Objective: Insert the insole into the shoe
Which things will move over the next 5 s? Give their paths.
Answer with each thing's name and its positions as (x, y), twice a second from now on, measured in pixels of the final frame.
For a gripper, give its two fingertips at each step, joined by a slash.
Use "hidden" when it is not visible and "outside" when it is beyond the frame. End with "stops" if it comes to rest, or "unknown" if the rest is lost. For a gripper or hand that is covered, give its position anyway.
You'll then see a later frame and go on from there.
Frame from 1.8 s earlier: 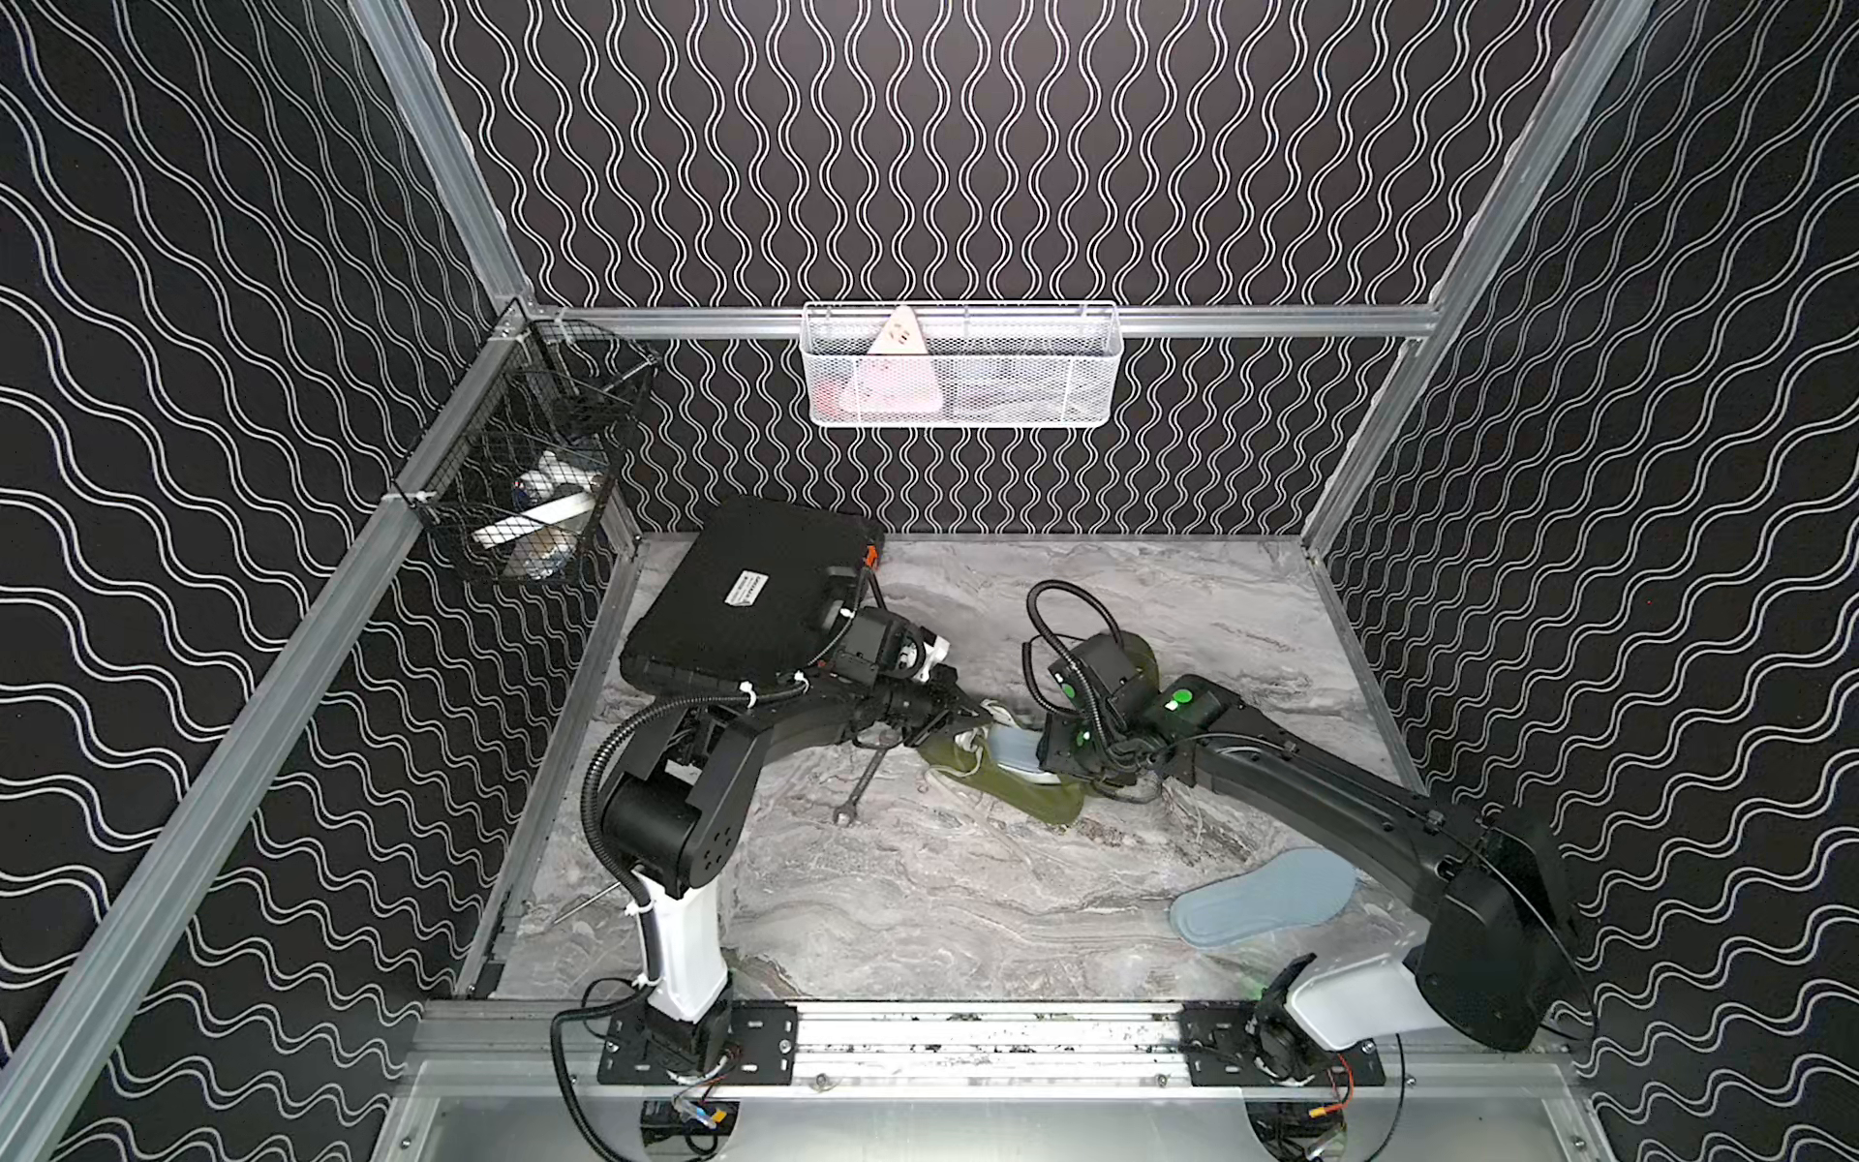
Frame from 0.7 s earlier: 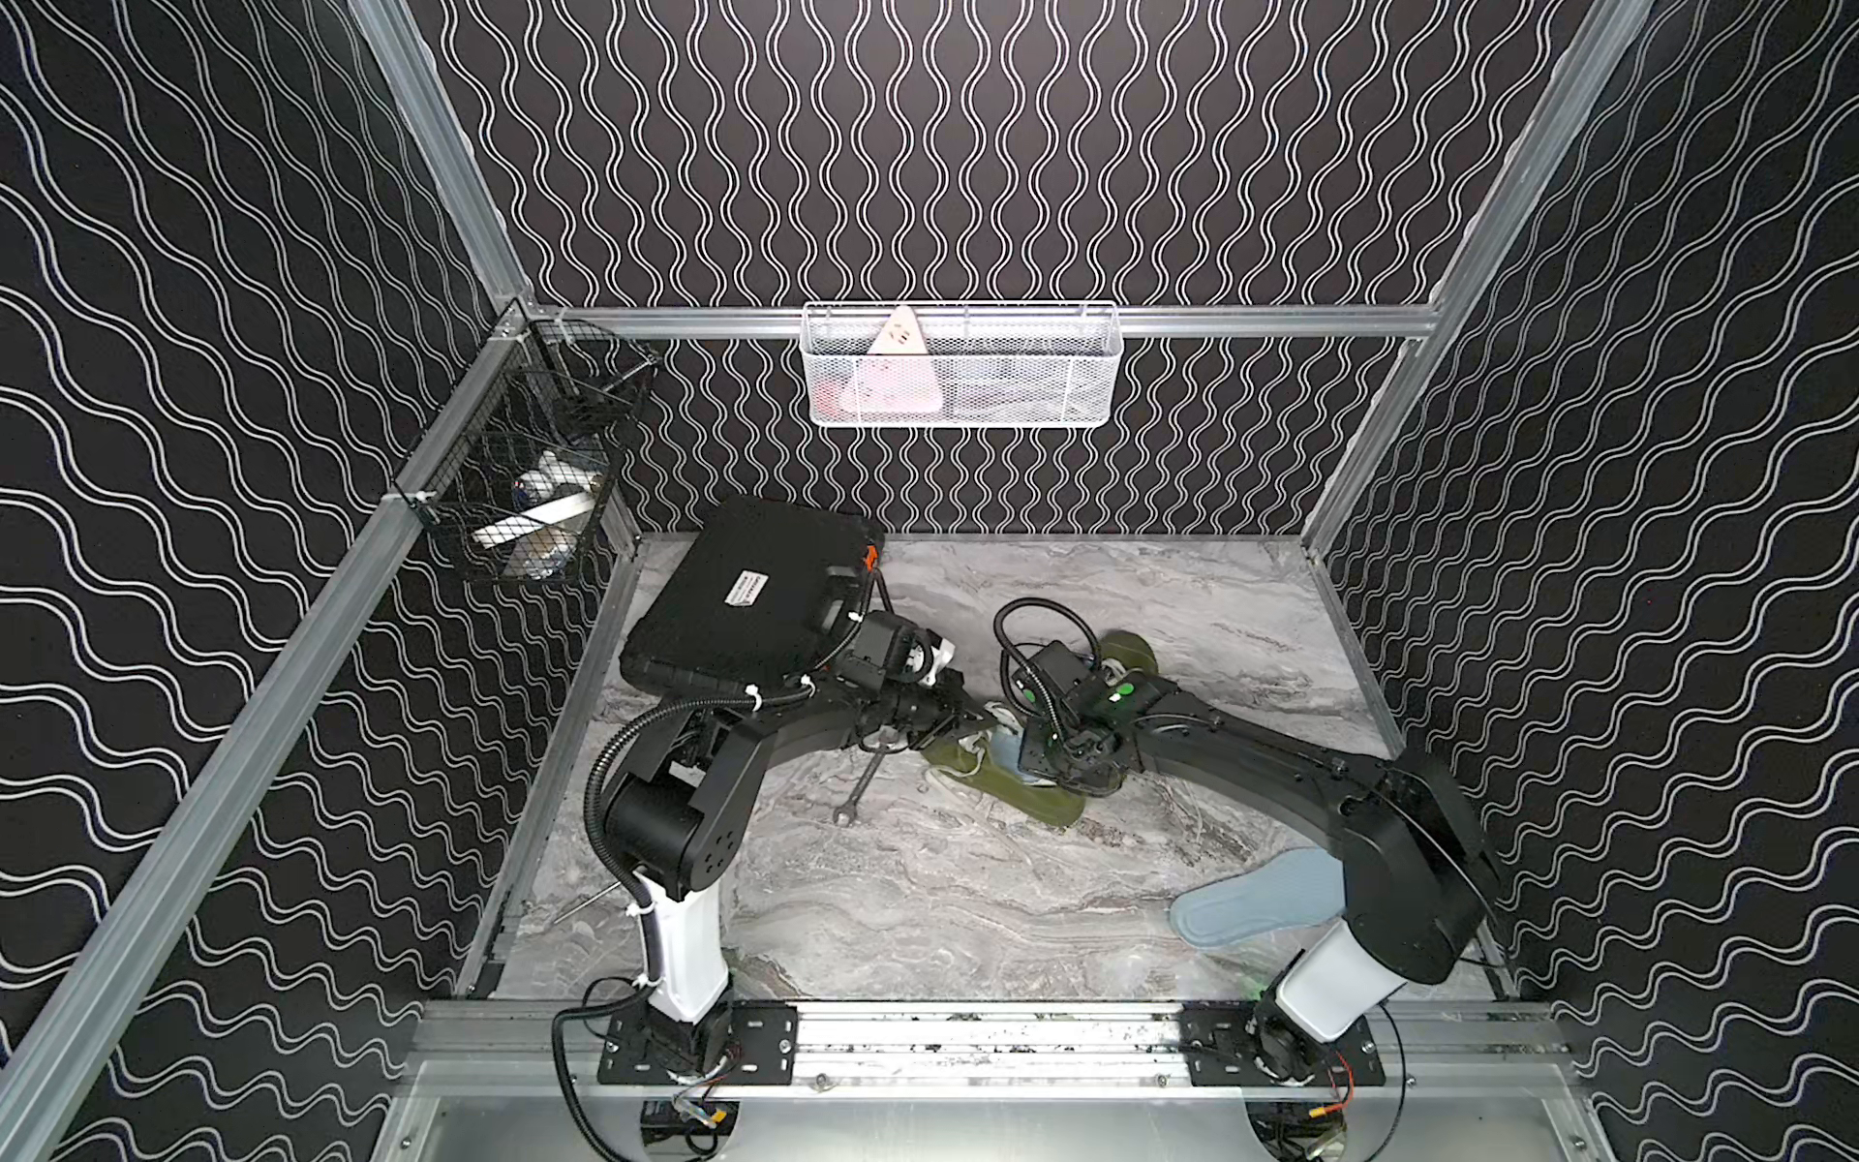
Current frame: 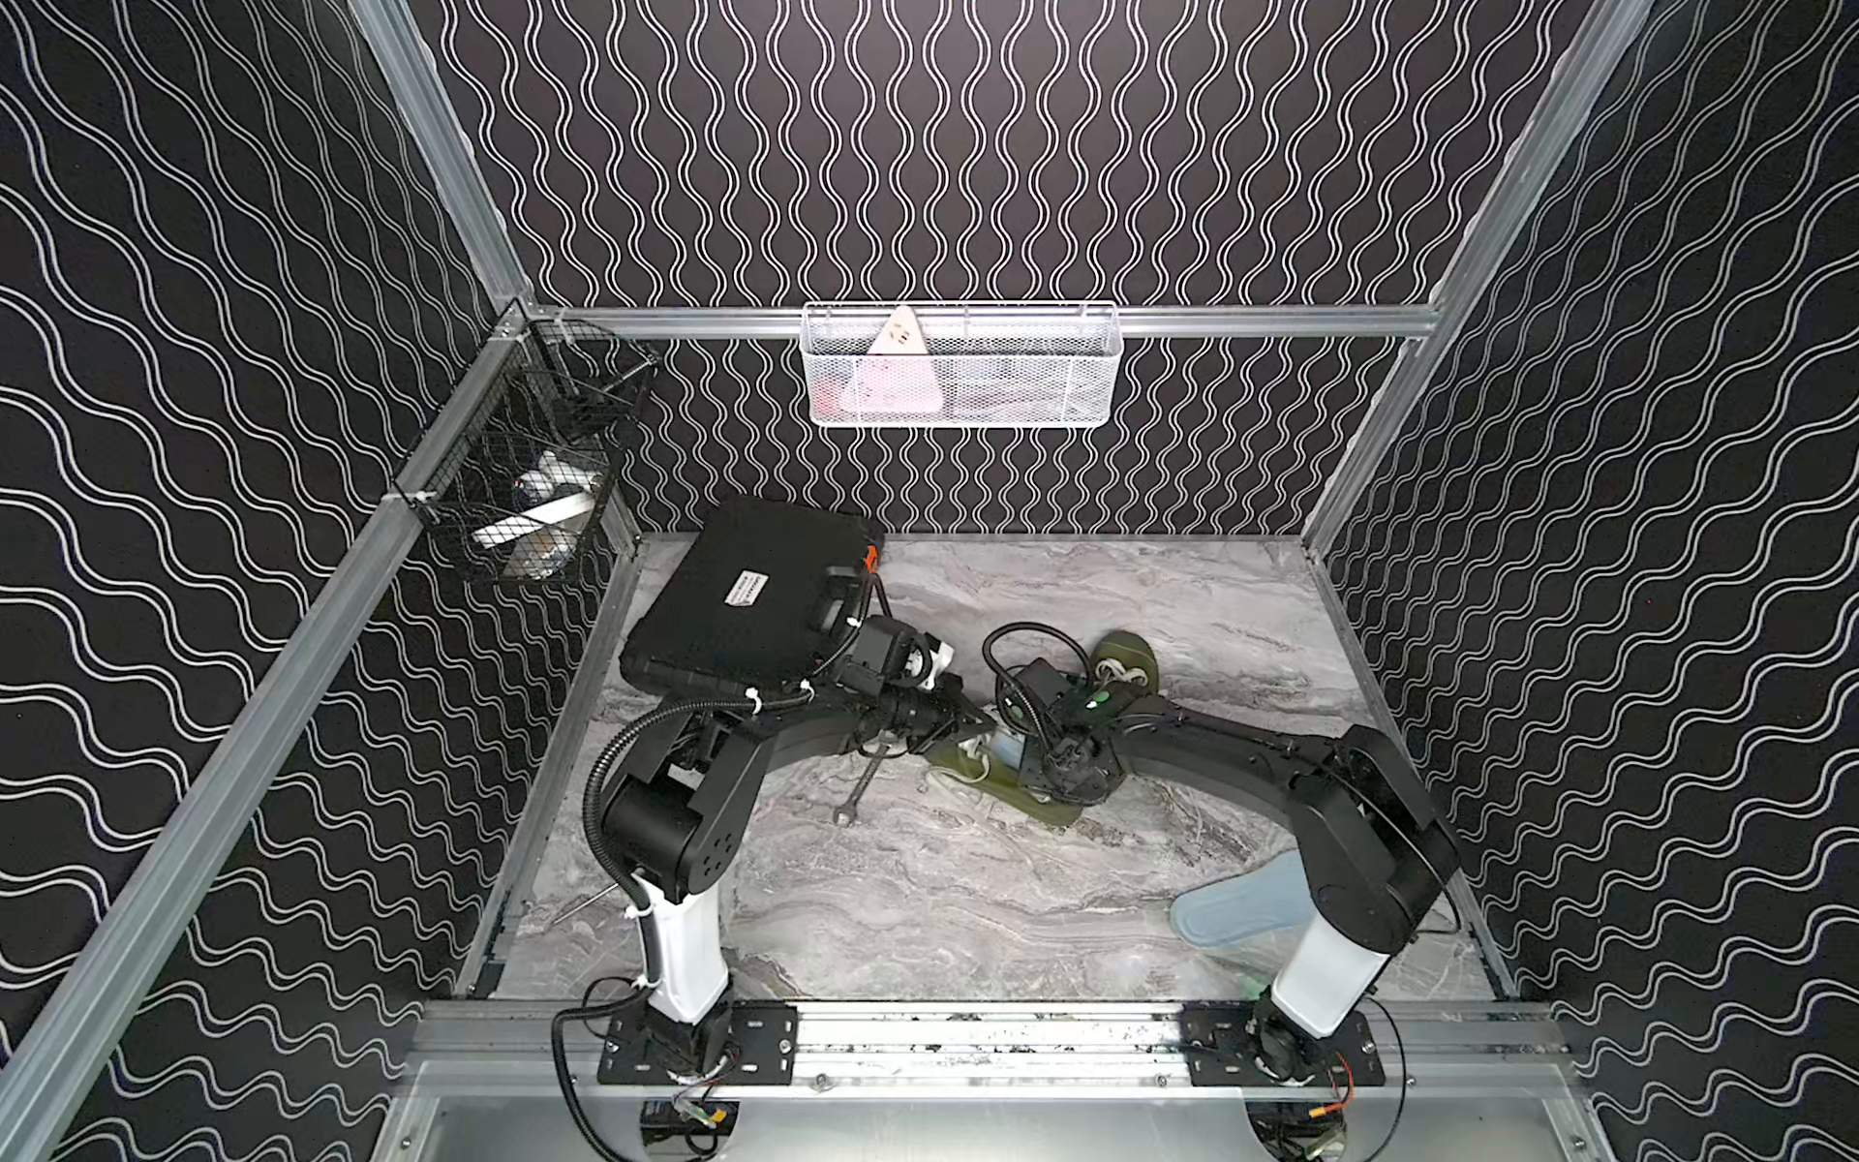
robot's left gripper: (993, 727)/(994, 726) (992, 727)/(993, 726) (990, 729)/(991, 729) (989, 732)/(990, 731) (989, 732)/(990, 731) (988, 733)/(989, 732) (988, 735)/(989, 734) (988, 735)/(989, 735) (994, 734)/(996, 734) (997, 761)/(1022, 751) (931, 703)/(960, 687)
robot's right gripper: (1046, 782)/(1049, 783) (1028, 775)/(1030, 776) (1055, 778)/(1083, 785) (1071, 766)/(1086, 769) (1070, 776)/(1072, 776) (1074, 788)/(1075, 788) (1076, 774)/(1078, 774) (1067, 749)/(1068, 750) (1059, 782)/(1061, 782) (1047, 741)/(1096, 739) (1036, 749)/(1083, 732)

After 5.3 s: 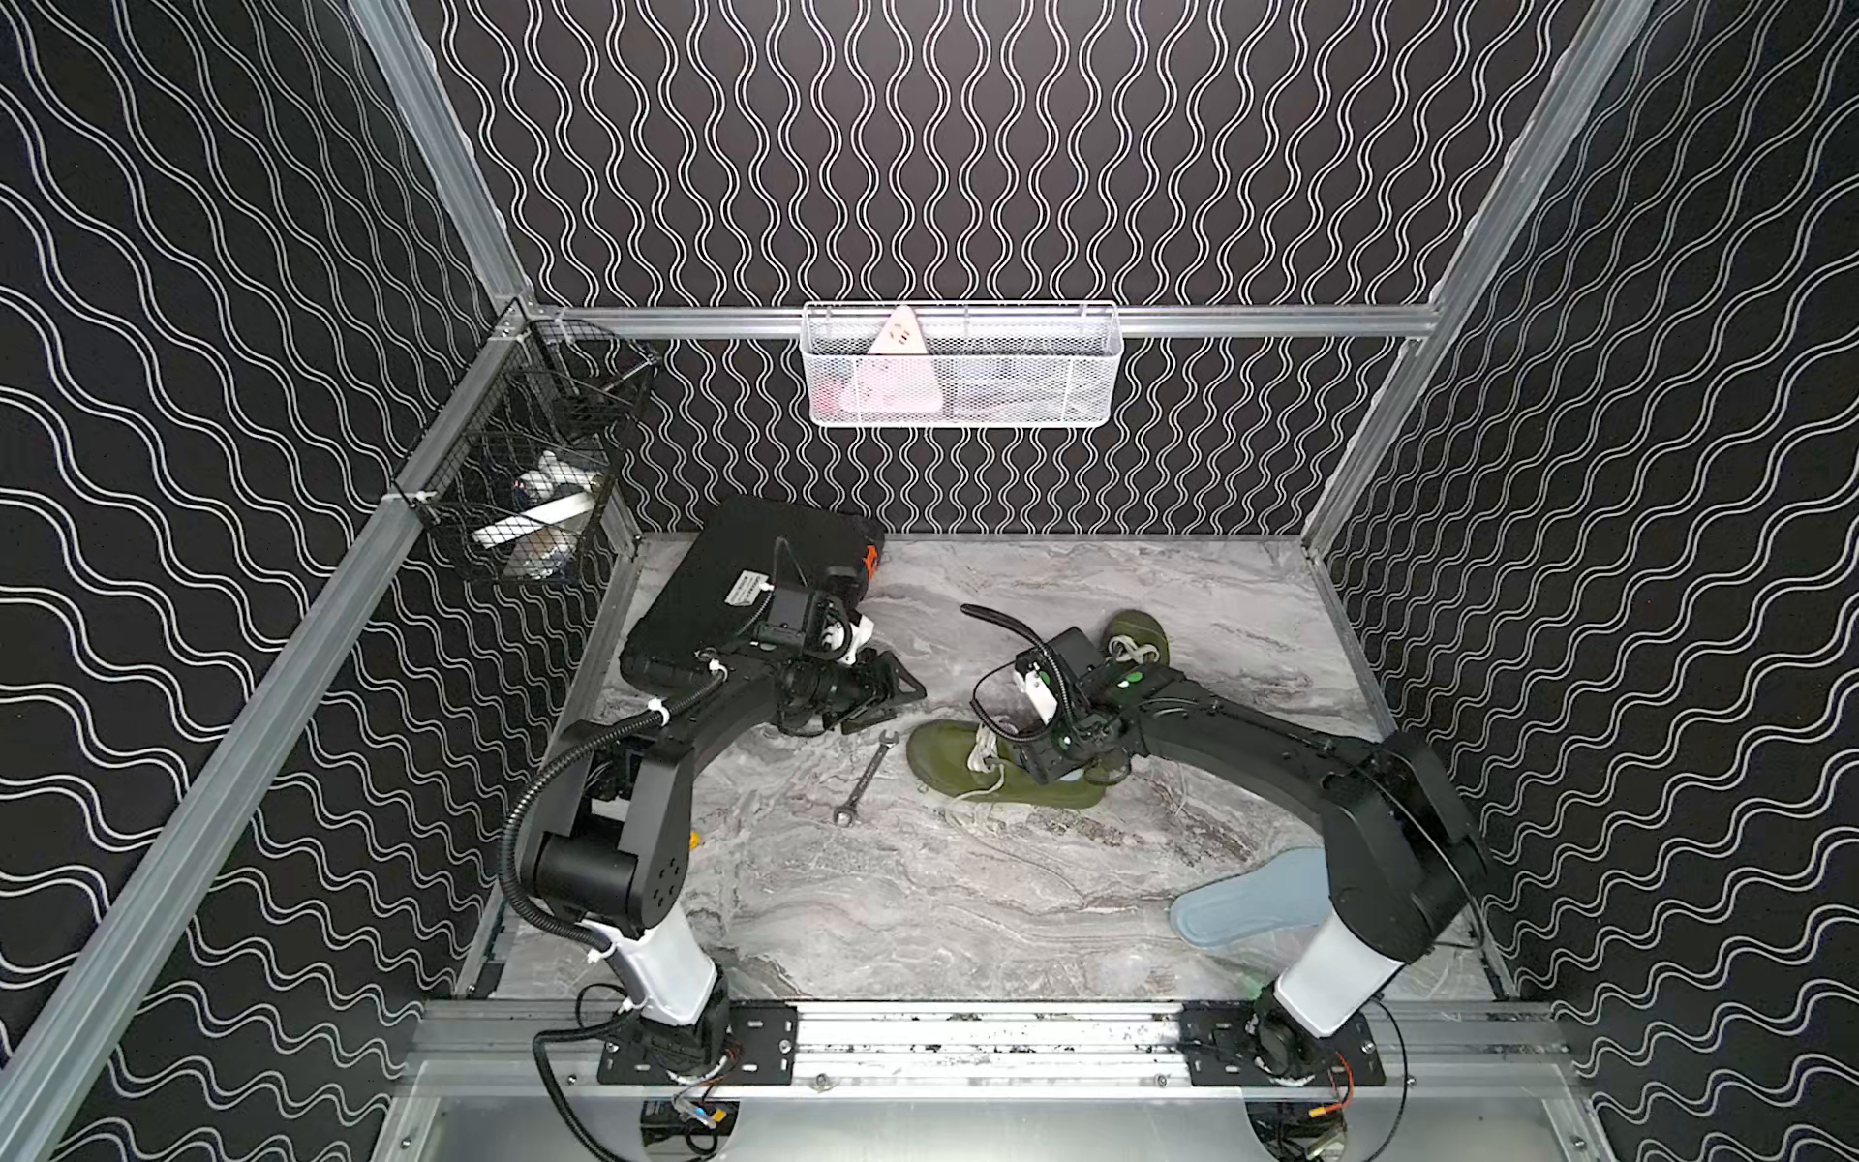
olive green shoe: (1005, 761) (986, 754) (987, 725) (961, 671) stops
light blue insole: (1011, 758) (995, 752) (993, 727) (966, 674) stops
light blue insole: (1264, 895) (1264, 895) (1264, 895) (1264, 895) (1264, 895) (1264, 895) (1264, 897) (1264, 901) (1262, 872) (1252, 848) (1251, 835)
robot's left gripper: (897, 712)/(925, 693) (872, 712)/(900, 692) (867, 717)/(895, 697) (865, 719)/(893, 699) (874, 704)/(907, 690) (931, 718)/(967, 712) (952, 721)/(988, 717) stops
robot's right gripper: (1025, 763)/(1068, 740) (1015, 739)/(1018, 738) (1023, 734)/(1024, 734) (989, 677)/(1012, 689) (1019, 690)/(1069, 717) (1112, 738)/(1162, 777) (1223, 824)/(1256, 897) (1235, 870)/(1259, 945) (1189, 821)/(1219, 887) (1198, 813)/(1233, 886) (1221, 820)/(1264, 890)

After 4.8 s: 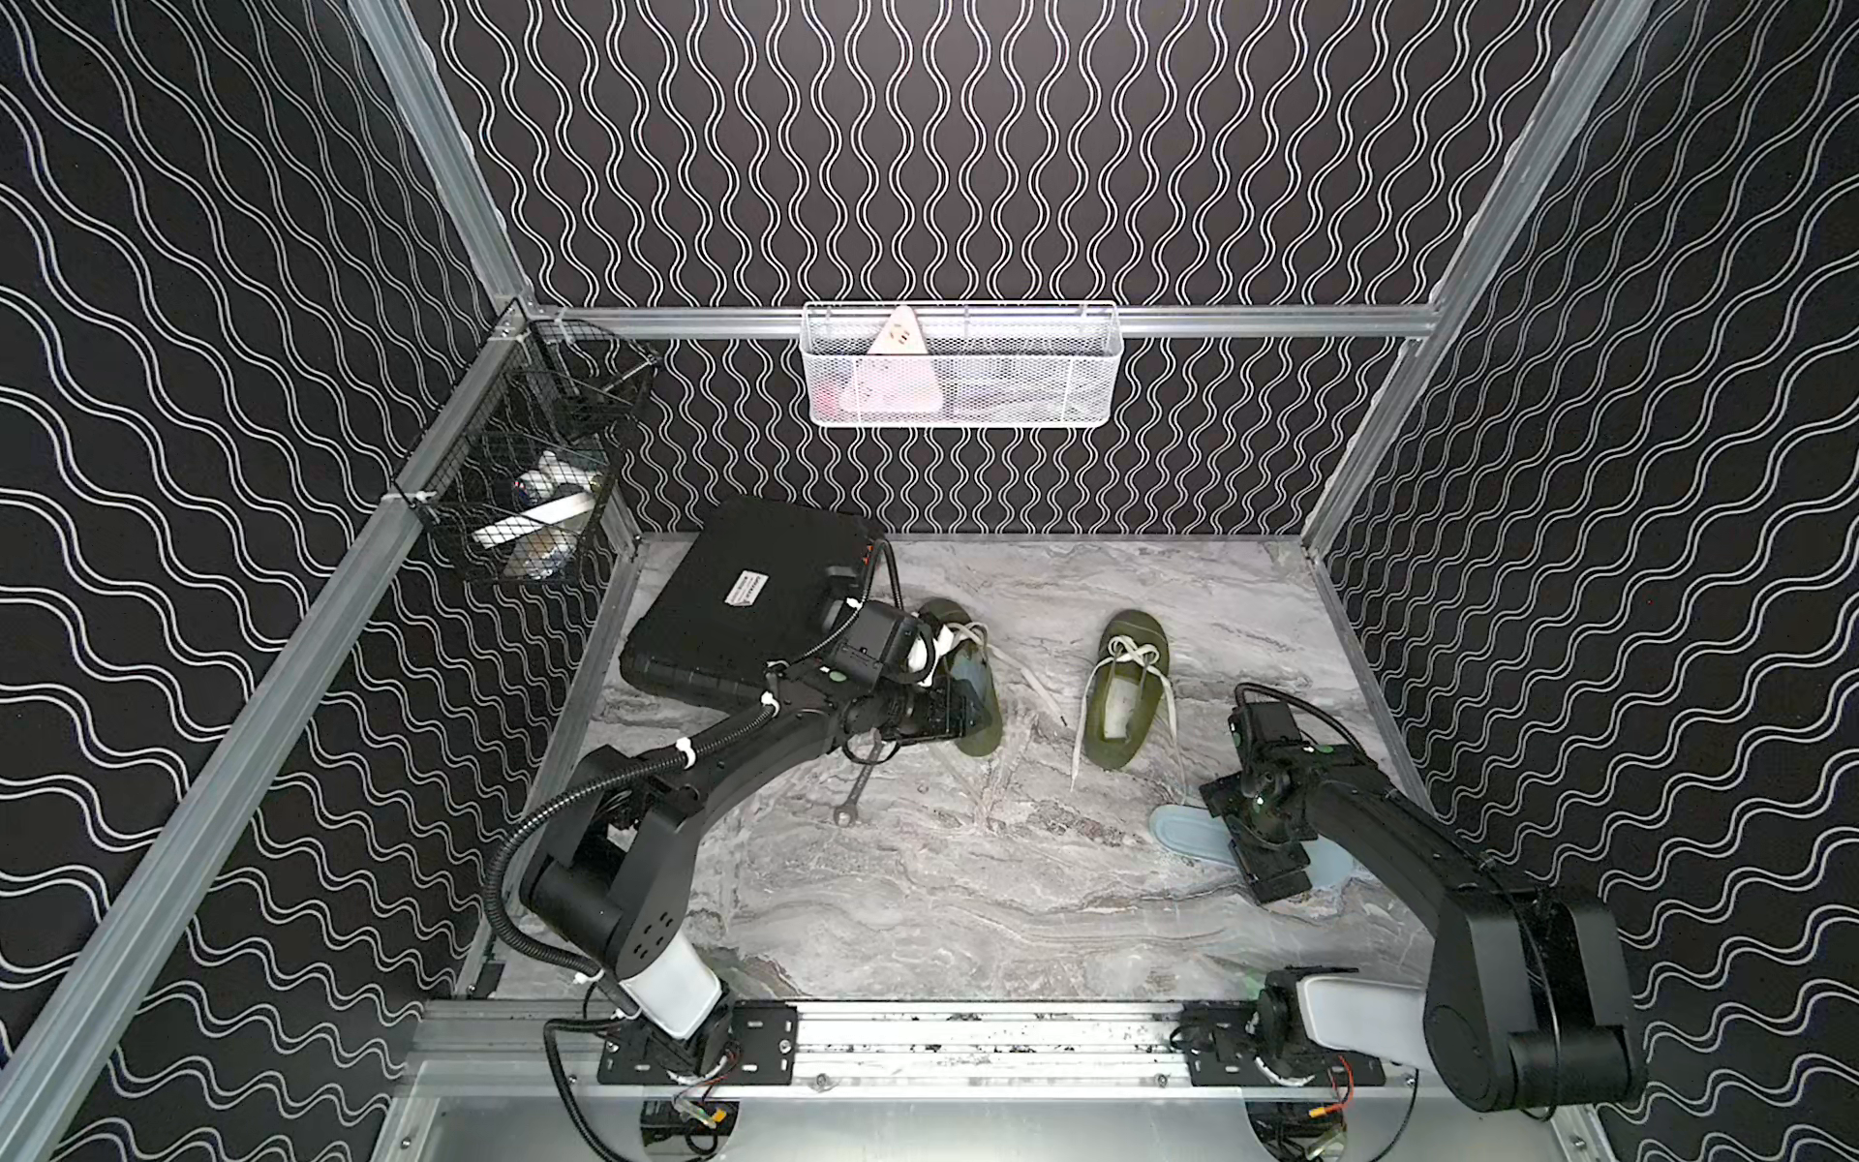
light blue insole: (1252, 848) (1249, 816) (1249, 802) (1253, 796) (1257, 789) (1254, 770) (1197, 706) (1066, 686) (1036, 686) (1006, 686) (999, 677)
robot's left gripper: (954, 725)/(991, 721) (954, 725)/(991, 721) (954, 725)/(991, 720) (956, 727)/(994, 724) (958, 726)/(995, 722) (965, 720)/(1001, 715) (980, 720)/(1010, 711) (995, 698)/(1019, 691) (1017, 681)/(1028, 677) (1004, 670)/(1005, 669) (997, 655)/(998, 653)
robot's right gripper: (1219, 818)/(1257, 891) (1215, 797)/(1269, 856) (1233, 795)/(1265, 830) (1247, 812)/(1268, 837) (1265, 815)/(1267, 817) (1312, 761)/(1313, 763) (1222, 685)/(1224, 686) (1069, 680)/(1070, 680) (1033, 694)/(1034, 695) (1014, 708)/(1073, 704) (1001, 705)/(1042, 704)

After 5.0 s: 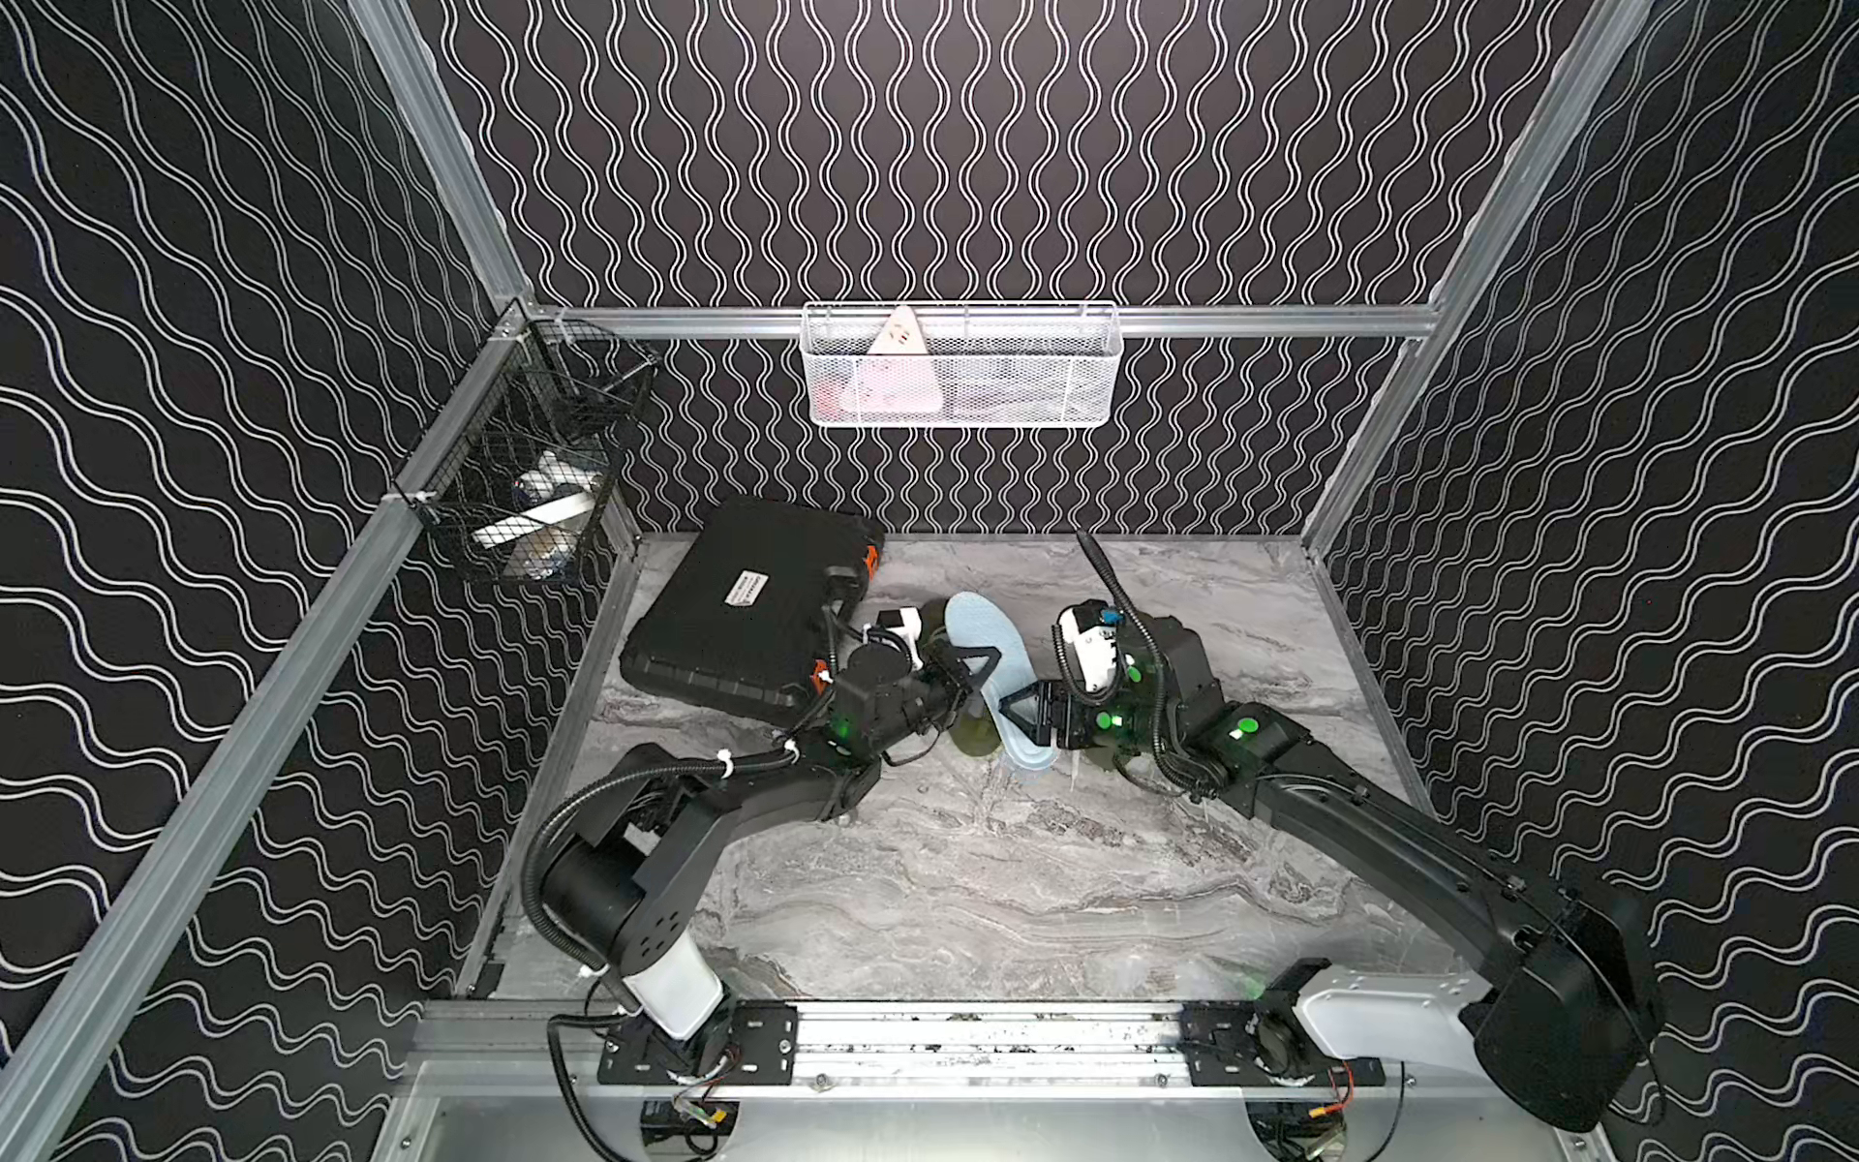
light blue insole: (999, 677) (1008, 657) (1005, 642) (1010, 649) (1007, 655) (988, 677) (982, 686) (982, 686) (1017, 682) (1083, 676) (1197, 674)
robot's left gripper: (997, 655)/(998, 653) (1008, 629)/(1008, 627) (1004, 628)/(1005, 616) (997, 620)/(997, 608) (991, 616)/(991, 615) (964, 638)/(964, 636) (956, 651)/(957, 649) (952, 654)/(952, 652) (954, 657)/(957, 634) (951, 608)/(969, 591) (1033, 647)/(1064, 652)
robot's right gripper: (1001, 705)/(1042, 704) (1014, 688)/(1052, 694) (1032, 685)/(1034, 685) (1032, 687)/(1033, 687) (1034, 687)/(1064, 693) (999, 696)/(1057, 673) (956, 713)/(1014, 680) (966, 710)/(1004, 688) (980, 713)/(1004, 700) (1080, 688)/(1108, 686) (1191, 687)/(1222, 695)

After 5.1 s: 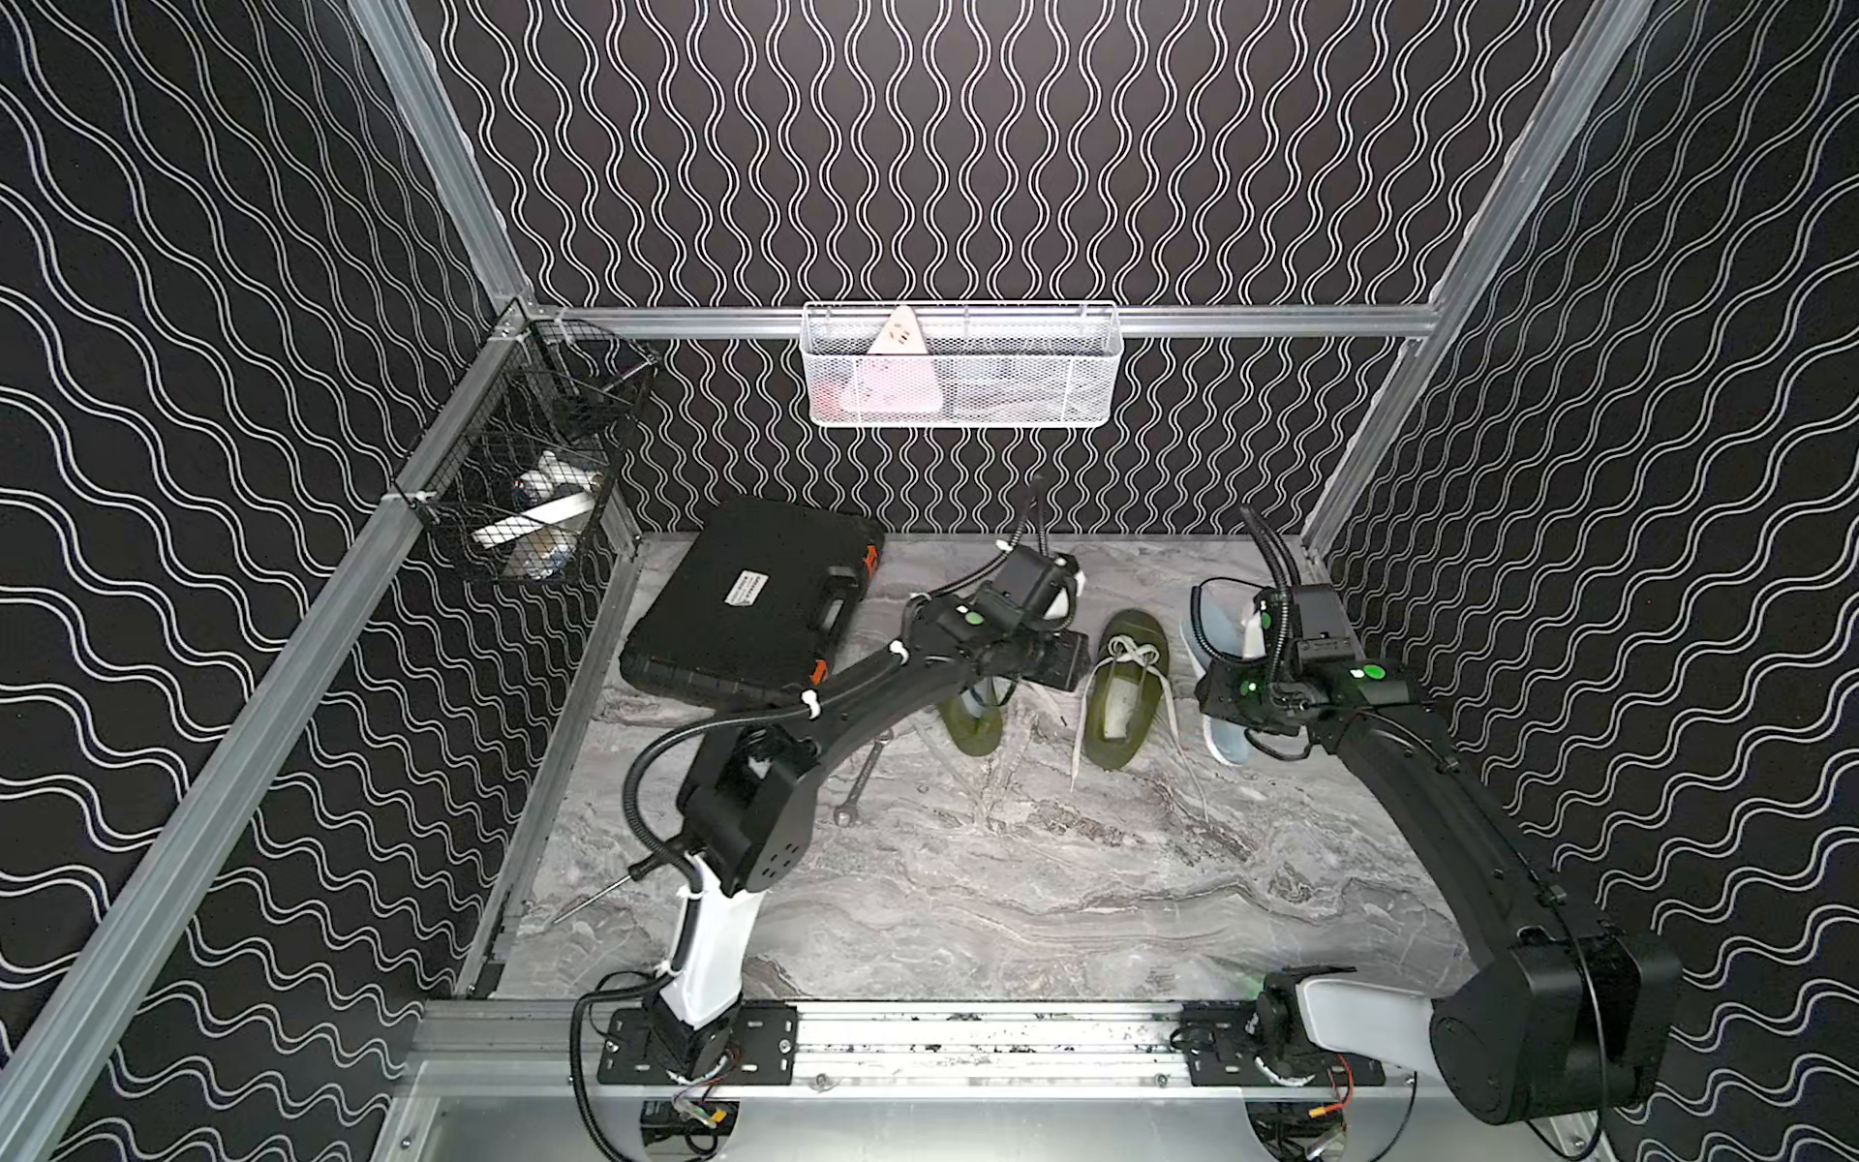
olive green shoe: (1124, 688) (1121, 689) (1107, 691) (1081, 722) (1065, 731) (1063, 732) (1063, 732) (1064, 735) (1065, 749) (1066, 762) (1071, 765)
light blue insole: (1220, 674) (1232, 677) (1232, 679) (1220, 689) (1217, 691) (1217, 691) (1218, 691) (1220, 692) (1222, 694) (1225, 703) (1201, 723)
robot's left gripper: (1058, 657)/(1089, 666) (1095, 680)/(1121, 693) (1088, 672)/(1089, 673) (1049, 713)/(1051, 713) (1041, 705)/(1069, 704) (1062, 704)/(1079, 730) (1070, 718)/(1071, 749) (1063, 714)/(1060, 745) (1075, 705)/(1075, 707) (1072, 730)/(1073, 732) (1067, 728)/(1068, 729)
robot's right gripper: (1199, 689)/(1230, 698) (1211, 684)/(1242, 695) (1216, 687)/(1247, 697) (1203, 700)/(1231, 709) (1198, 700)/(1227, 709) (1200, 701)/(1228, 710) (1201, 700)/(1230, 709) (1203, 703)/(1233, 711) (1206, 705)/(1236, 712) (1209, 712)/(1239, 718) (1185, 730)/(1214, 732)

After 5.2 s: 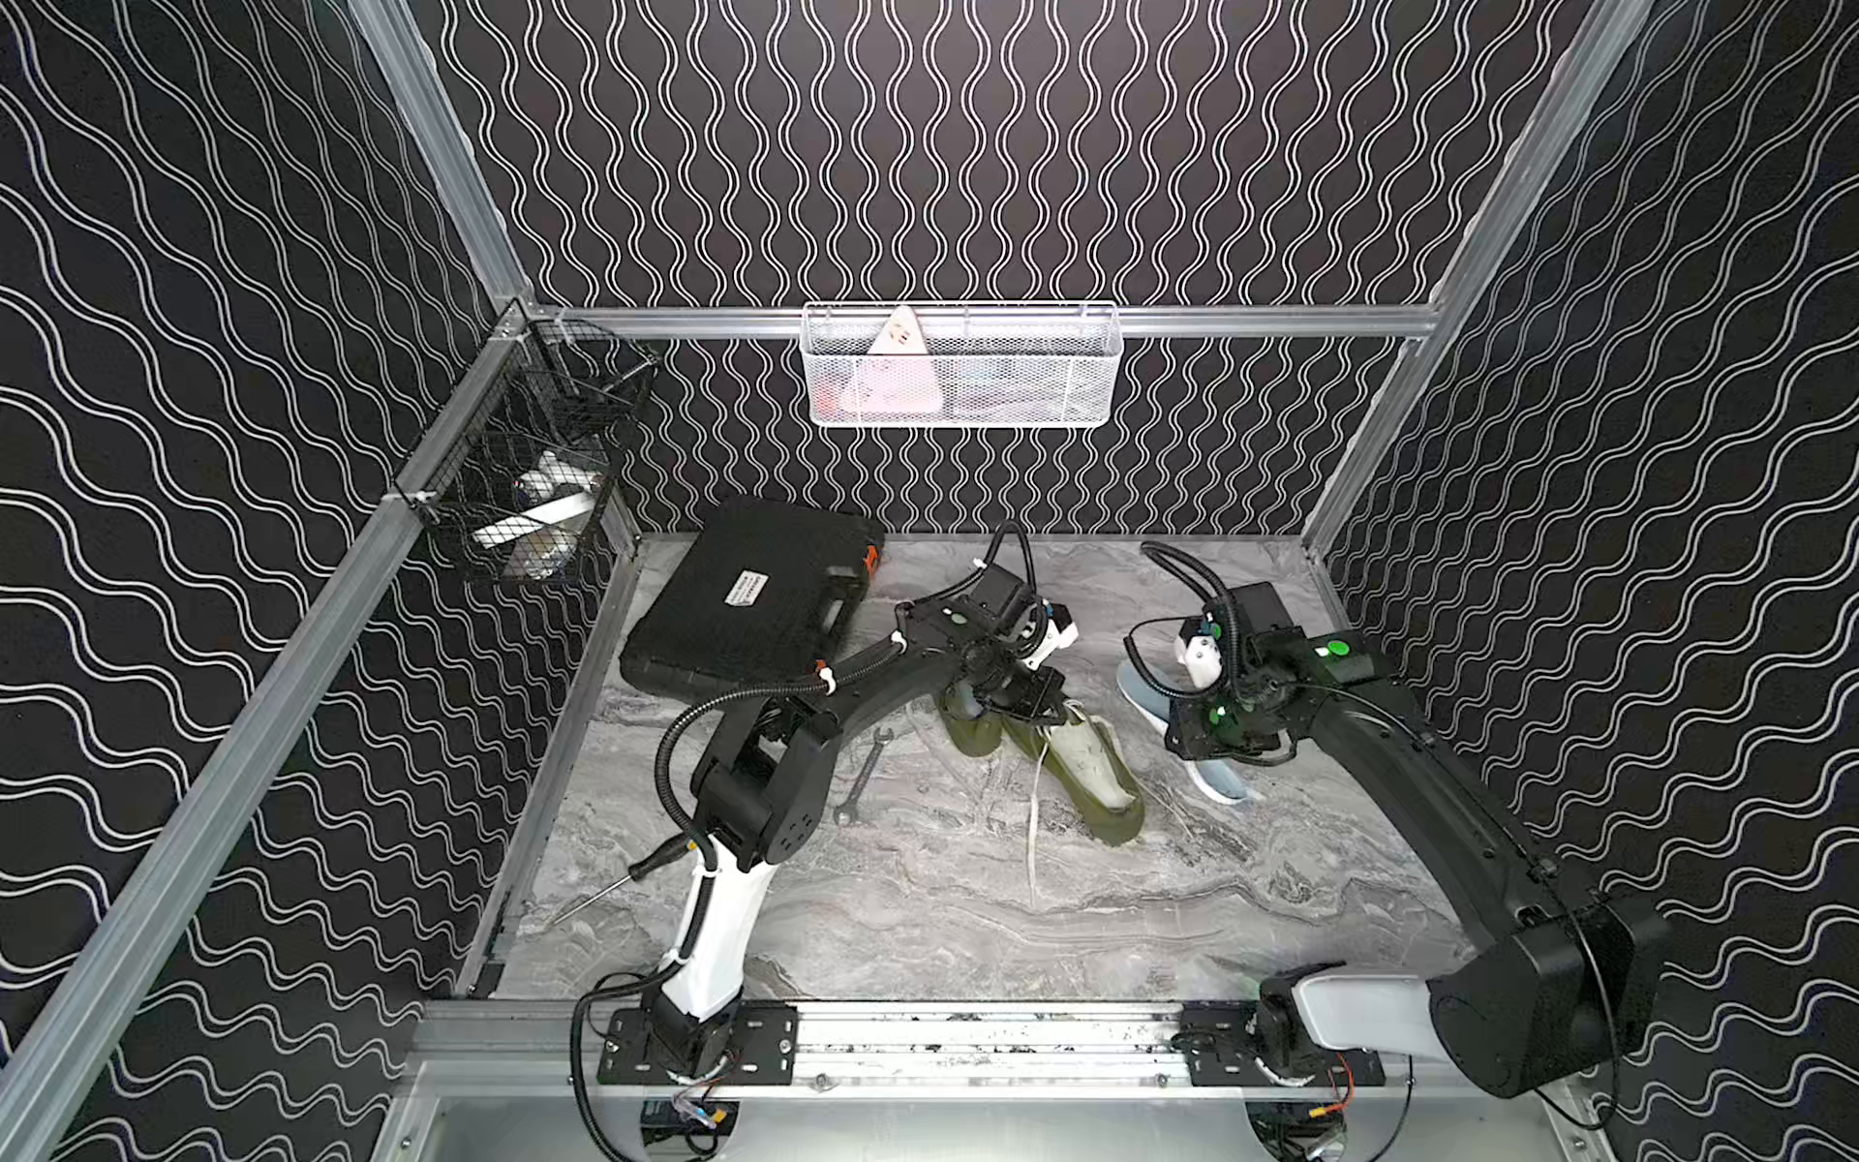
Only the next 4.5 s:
light blue insole: (1185, 732) (1171, 747) (1162, 770) (1156, 786) (1147, 784) (1141, 780) (1137, 779) (1130, 777) (1122, 774) (1118, 766)
robot's right gripper: (1168, 743)/(1197, 741) (1157, 765)/(1184, 755) (1164, 791)/(1187, 774) (1167, 820)/(1188, 802) (1156, 807)/(1175, 791) (1144, 800)/(1163, 786) (1142, 800)/(1158, 785) (1136, 793)/(1150, 778) (1118, 787)/(1133, 772) (1108, 810)/(1156, 764)

